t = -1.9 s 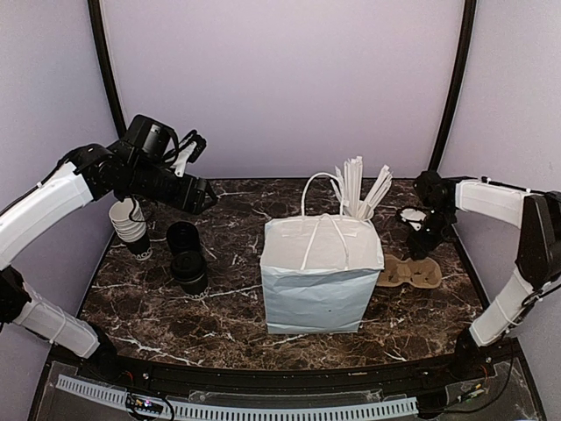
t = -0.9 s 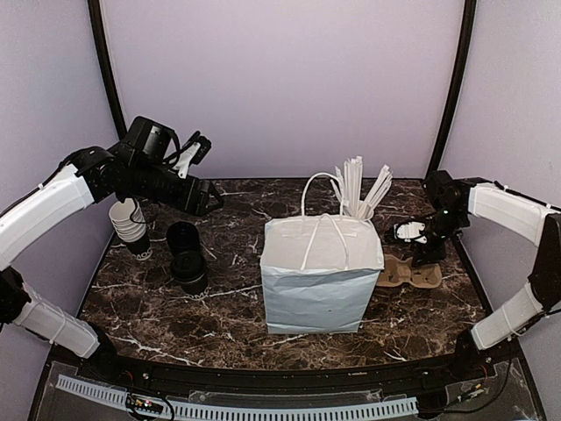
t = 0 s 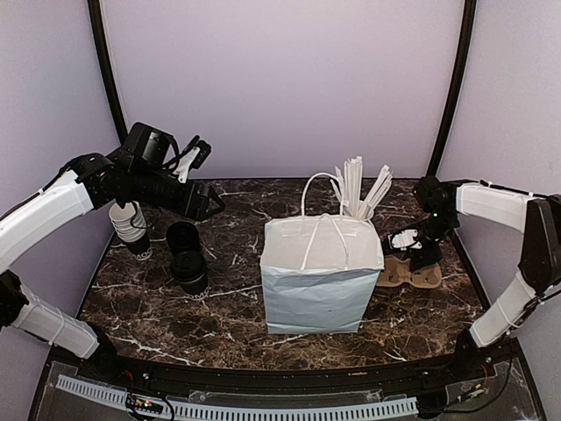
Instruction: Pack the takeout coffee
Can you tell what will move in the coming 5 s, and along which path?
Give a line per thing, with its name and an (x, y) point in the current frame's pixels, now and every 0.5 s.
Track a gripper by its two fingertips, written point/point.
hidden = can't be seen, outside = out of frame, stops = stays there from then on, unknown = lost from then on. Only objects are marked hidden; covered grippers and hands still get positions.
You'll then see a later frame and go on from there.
brown cardboard cup carrier: (408, 273) (408, 273) (407, 273) (406, 274) (406, 274) (405, 273) (405, 266) (403, 221) (387, 160) (347, 160) (324, 201)
robot's left gripper: (201, 200)/(224, 207) (201, 201)/(224, 208) (201, 202)/(224, 209) (201, 205)/(224, 212) (199, 207)/(222, 214) (200, 208)/(222, 216) (197, 208)/(220, 216) (198, 210)/(221, 217) (205, 211)/(227, 217) (210, 206)/(232, 210) (211, 203)/(232, 206)
robot's right gripper: (412, 269)/(409, 257) (410, 273)/(407, 261) (410, 274)/(407, 261) (410, 280)/(407, 266) (406, 279)/(404, 265) (402, 279)/(402, 265) (402, 277)/(402, 268) (405, 239)/(406, 229) (392, 165)/(392, 153) (359, 172)/(353, 161) (334, 212)/(329, 203)

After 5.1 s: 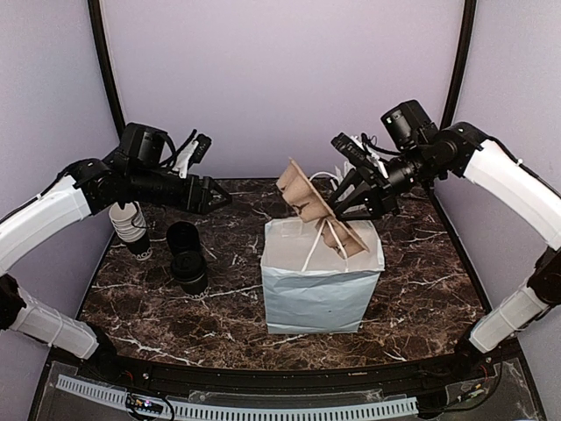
brown cardboard cup carrier: (319, 210) (326, 222) (325, 216) (324, 210) (325, 209) (326, 208) (330, 210) (339, 214) (349, 221) (361, 237) (359, 246)
white paper bag: (321, 273) (321, 273) (321, 272) (321, 272) (320, 272) (320, 271) (323, 271) (329, 271) (337, 271) (345, 272) (350, 273)
robot's left gripper: (213, 197)/(231, 200) (222, 187)/(231, 192) (271, 214)/(279, 233) (297, 227)/(315, 249) (309, 222)/(326, 244) (306, 232)/(323, 257) (322, 245)/(333, 264) (331, 254)/(335, 266) (341, 263)/(343, 270) stops
robot's right gripper: (332, 217)/(328, 208) (338, 226)/(336, 217) (332, 216)/(331, 208) (331, 215)/(330, 208) (331, 217)/(331, 210) (333, 214)/(332, 207) (334, 212)/(334, 205) (347, 224)/(345, 215) (352, 227)/(350, 217) (358, 240)/(356, 230) (360, 255)/(357, 244)

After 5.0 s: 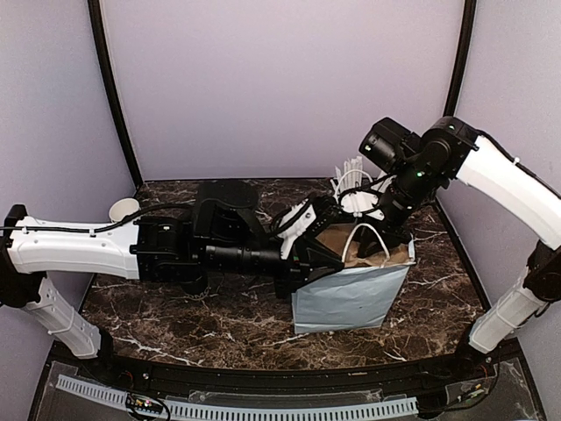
brown cardboard cup carrier: (359, 246) (355, 254) (353, 260) hidden hidden hidden hidden hidden hidden hidden hidden
robot's left gripper: (340, 261)/(342, 267) (314, 236)/(324, 265) (239, 189)/(260, 217) (209, 182)/(232, 204) (208, 185)/(230, 206) (205, 186)/(227, 207) (204, 190)/(226, 211) (201, 192)/(225, 213) (183, 189)/(210, 207) (173, 190)/(203, 201) (165, 212)/(194, 213)
robot's right gripper: (360, 255)/(357, 244) (358, 266)/(356, 254) (358, 272)/(356, 261) (350, 287)/(348, 277) (347, 302)/(345, 292) (347, 313)/(346, 302) (345, 315)/(345, 304) (343, 316)/(344, 302) (342, 306)/(339, 285) (340, 273)/(335, 248) (347, 219)/(343, 187)

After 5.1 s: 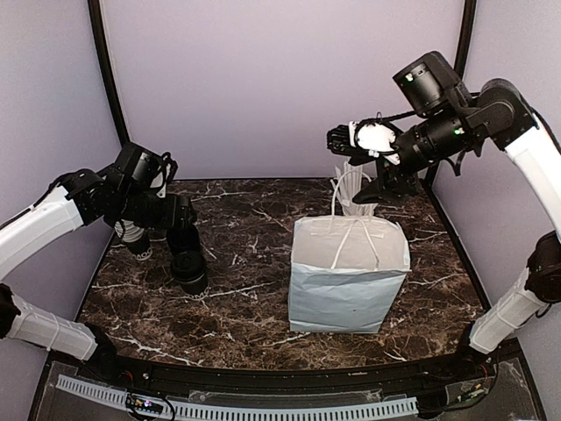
black lidded coffee cup: (189, 273) (189, 273) (190, 273) (192, 274) (193, 274) (195, 275) (198, 275) (200, 275) (204, 278) (218, 282) (221, 283)
robot's left gripper: (168, 217)/(197, 218) (173, 239)/(202, 240) (176, 256)/(201, 254) (182, 255)/(205, 253) (181, 254)/(204, 253) (181, 251)/(205, 258) (176, 252)/(203, 263) (181, 258)/(208, 269) (187, 259)/(209, 268) (198, 270)/(214, 280) (187, 245)/(213, 255)
robot's right gripper: (355, 201)/(352, 164) (343, 171)/(340, 124) (246, 276)/(232, 229) (222, 288)/(212, 244) (234, 289)/(223, 244) (236, 288)/(225, 243) (239, 287)/(227, 242) (239, 286)/(228, 242) (242, 288)/(230, 245) (244, 291)/(232, 248) (239, 285)/(228, 243)

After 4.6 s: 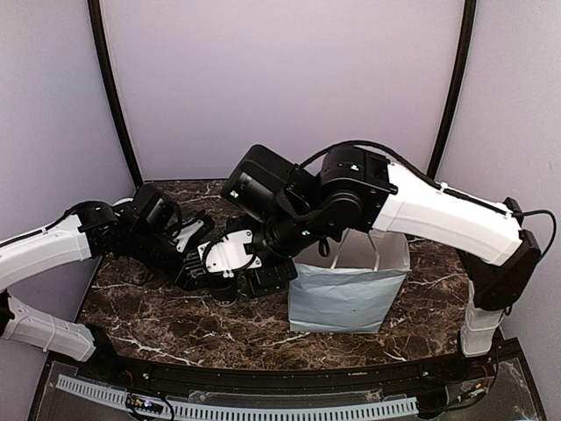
black lidded coffee cup: (221, 282) (221, 283) (223, 287) (228, 298) (231, 309) (231, 310) (231, 310) (231, 310) (232, 310) (227, 294) (226, 255)
robot's left gripper: (198, 272)/(214, 282) (193, 245)/(220, 254) (214, 260)/(237, 267) (221, 280)/(238, 285) (220, 288)/(238, 294) (175, 240)/(200, 240) (170, 249)/(195, 249) (172, 253)/(196, 253) (174, 257)/(197, 256) (174, 257)/(197, 257) (179, 244)/(200, 244)
robot's right gripper: (244, 291)/(232, 249) (239, 285)/(228, 243) (242, 289)/(231, 247) (242, 292)/(230, 250) (245, 298)/(231, 257) (236, 322)/(222, 285) (235, 308)/(228, 272) (235, 319)/(227, 284) (234, 318)/(228, 287) (234, 314)/(228, 286) (230, 260)/(222, 219)

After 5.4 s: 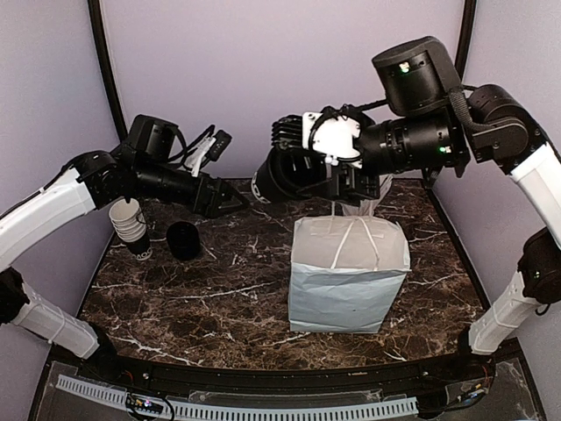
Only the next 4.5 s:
brown cardboard cup carrier: hidden hidden hidden hidden (290, 291) (313, 299) (326, 305) (323, 299) (322, 293) (323, 292)
white paper bag: (347, 273) (347, 273) (341, 275) (328, 274) (298, 269) (327, 295) (347, 318) (338, 296) (332, 281) (332, 279)
black lidded coffee cup: (282, 175) (392, 124) (397, 141) (400, 158) (393, 180) (400, 210) (403, 212) (397, 213) (390, 217) (383, 231)
robot's left gripper: (231, 198)/(248, 205) (326, 202)/(339, 219) (332, 223)/(334, 226) (303, 224)/(303, 224) (281, 235)/(281, 236) (310, 276)/(310, 277) (326, 295)/(326, 297) (309, 257)/(310, 258) (311, 253)/(312, 254) (314, 246)/(314, 246)
robot's right gripper: (300, 189)/(301, 142) (400, 138)/(413, 102) (413, 147)/(426, 113) (418, 168)/(427, 133) (407, 189)/(412, 154) (413, 224)/(417, 188) (419, 221)/(424, 186) (429, 188)/(433, 151) (407, 222)/(404, 187) (404, 239)/(398, 201)

